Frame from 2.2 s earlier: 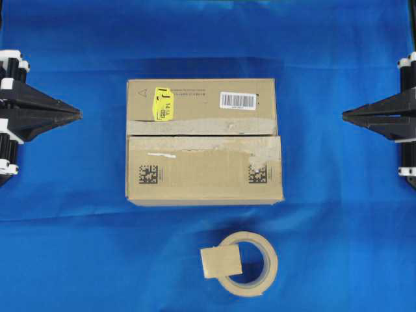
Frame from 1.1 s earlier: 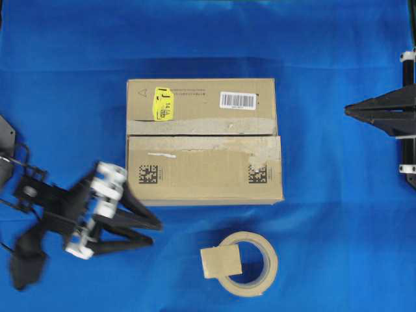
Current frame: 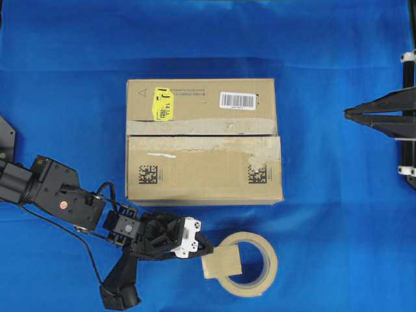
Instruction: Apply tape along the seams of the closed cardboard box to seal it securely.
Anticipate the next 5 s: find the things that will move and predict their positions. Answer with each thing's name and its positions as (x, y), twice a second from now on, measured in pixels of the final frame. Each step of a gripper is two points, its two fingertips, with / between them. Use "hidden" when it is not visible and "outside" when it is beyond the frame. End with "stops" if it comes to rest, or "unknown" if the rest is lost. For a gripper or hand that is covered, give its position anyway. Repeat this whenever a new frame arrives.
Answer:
piece of tan tape: (222, 261) (223, 262) (218, 264) (218, 207) (219, 144) (217, 129) (212, 133) (209, 136) stops
robot's left gripper: (213, 254)/(196, 256) (206, 255)/(204, 255) (208, 257)/(207, 258) (206, 199)/(205, 199) (210, 133)/(209, 134) (211, 124)/(210, 125) (204, 126)/(203, 127) (193, 132)/(191, 133) stops
robot's right gripper: (355, 119)/(354, 113) (354, 120)/(354, 113) (352, 121)/(352, 114) (348, 122)/(348, 116) (341, 125)/(341, 119) (337, 127)/(337, 120) (333, 124)/(333, 118) (300, 127)/(300, 121) (239, 127)/(239, 110) (215, 137)/(217, 109) (208, 147)/(211, 121)

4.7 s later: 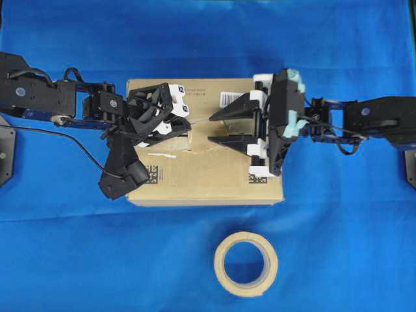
robot's left gripper: (191, 130)/(189, 131) (191, 130)/(189, 131) (201, 122)/(183, 134) (199, 124)/(176, 135) (203, 118)/(181, 131) (199, 119)/(188, 150) (198, 135)/(198, 138) (214, 141)/(214, 144) (215, 135)/(215, 138) (192, 128)/(192, 131) (195, 132)/(195, 135)
robot's right gripper: (211, 142)/(214, 115) (208, 146)/(211, 120) (208, 146)/(211, 120) (208, 145)/(211, 120) (208, 145)/(212, 120) (214, 145)/(217, 119) (219, 117)/(219, 112) (211, 120)/(211, 115) (203, 131)/(204, 127) (218, 135)/(219, 130) (228, 134)/(229, 130)

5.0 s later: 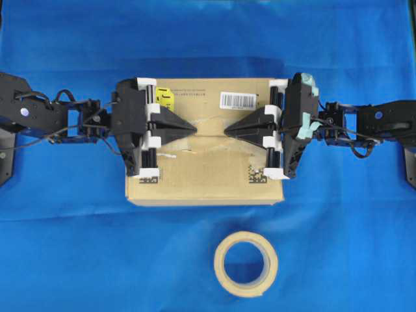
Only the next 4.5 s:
robot's left gripper: (195, 132)/(195, 135) (206, 139)/(206, 141) (202, 148)/(202, 151) (190, 152)/(190, 155) (178, 148)/(178, 151) (106, 138)/(106, 141) (63, 141)/(63, 144) stops
robot's right gripper: (228, 134)/(229, 130) (206, 134)/(207, 129) (206, 143)/(207, 139) (225, 156)/(226, 151) (248, 155)/(248, 149) (334, 146)/(333, 140) (351, 154)/(350, 149) (345, 155)/(344, 150) stops

